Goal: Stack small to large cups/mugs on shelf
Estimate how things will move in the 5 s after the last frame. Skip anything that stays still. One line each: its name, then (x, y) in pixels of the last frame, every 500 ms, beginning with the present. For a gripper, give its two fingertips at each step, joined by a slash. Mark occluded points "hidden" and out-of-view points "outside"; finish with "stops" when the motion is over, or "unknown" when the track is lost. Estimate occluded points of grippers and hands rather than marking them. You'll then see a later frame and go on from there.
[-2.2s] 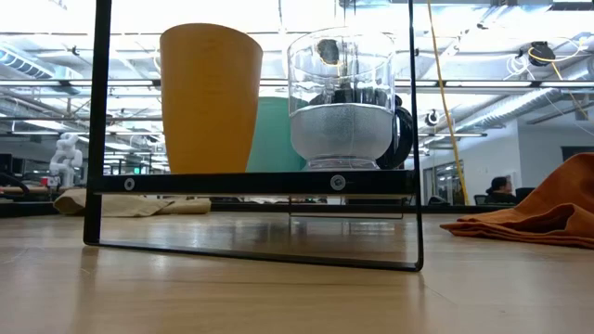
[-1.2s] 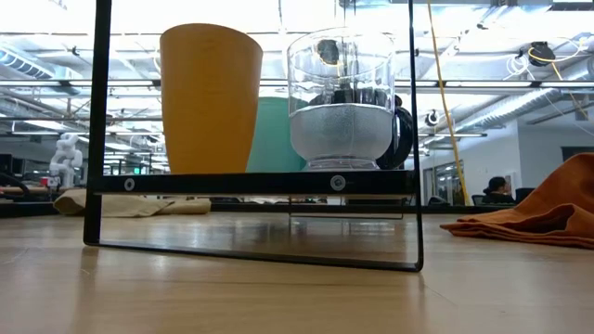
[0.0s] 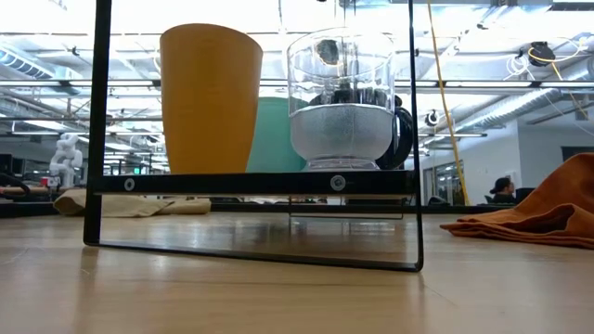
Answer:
green cup: hidden (338, 2) (358, 23) (373, 53) (381, 80) (381, 95) hidden hidden hidden hidden hidden
right gripper: outside outside (339, 9)/(355, 24) (357, 46)/(367, 61) (365, 78)/(374, 90) (358, 107)/(368, 116) (345, 129)/(356, 136) (331, 138)/(344, 145) (329, 141)/(343, 147) stops

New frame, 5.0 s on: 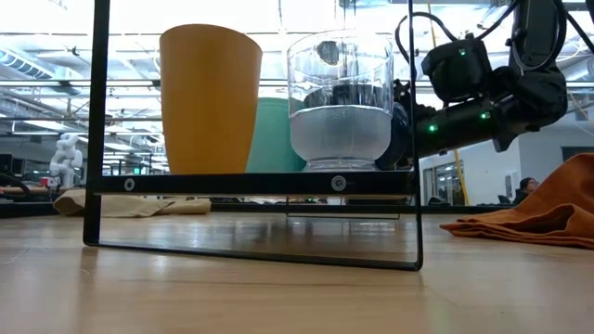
right gripper: (332, 144)/(345, 149) (332, 149)/(351, 155) (336, 146)/(358, 152) (362, 141)/(380, 154) (402, 81)/(431, 92) (425, 12)/(479, 0) outside outside outside outside (471, 38)/(473, 43)

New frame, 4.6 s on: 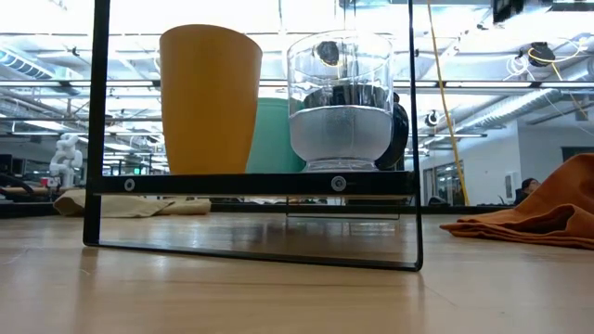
left gripper: outside outside (161, 38)/(159, 42) (167, 79)/(164, 83) (169, 81)/(166, 85) (168, 99)/(165, 102) (168, 104)/(166, 107) (169, 88)/(166, 92) (170, 71)/(167, 76) (161, 55)/(159, 60) (140, 18)/(139, 22)
right gripper: outside (471, 38)/(473, 43) (463, 73)/(465, 77) (455, 98)/(457, 102) (444, 97)/(446, 101) (433, 106)/(435, 109) (429, 105)/(431, 108) (431, 89)/(433, 93) (432, 73)/(434, 77) (471, 23)/(474, 24) outside

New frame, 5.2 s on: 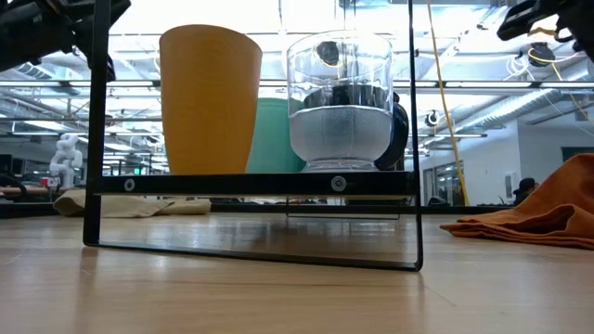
left gripper: (130, 1)/(129, 5) (130, 1)/(129, 5) (130, 1)/(129, 5) (130, 1)/(129, 5) (130, 1)/(129, 5) (130, 1)/(129, 5) (130, 1)/(129, 5) (145, 64)/(144, 68) (148, 76)/(146, 81) stops
right gripper: outside outside outside (484, 11)/(485, 16) (476, 33)/(478, 38) (468, 56)/(470, 60) (460, 78)/(462, 83) stops

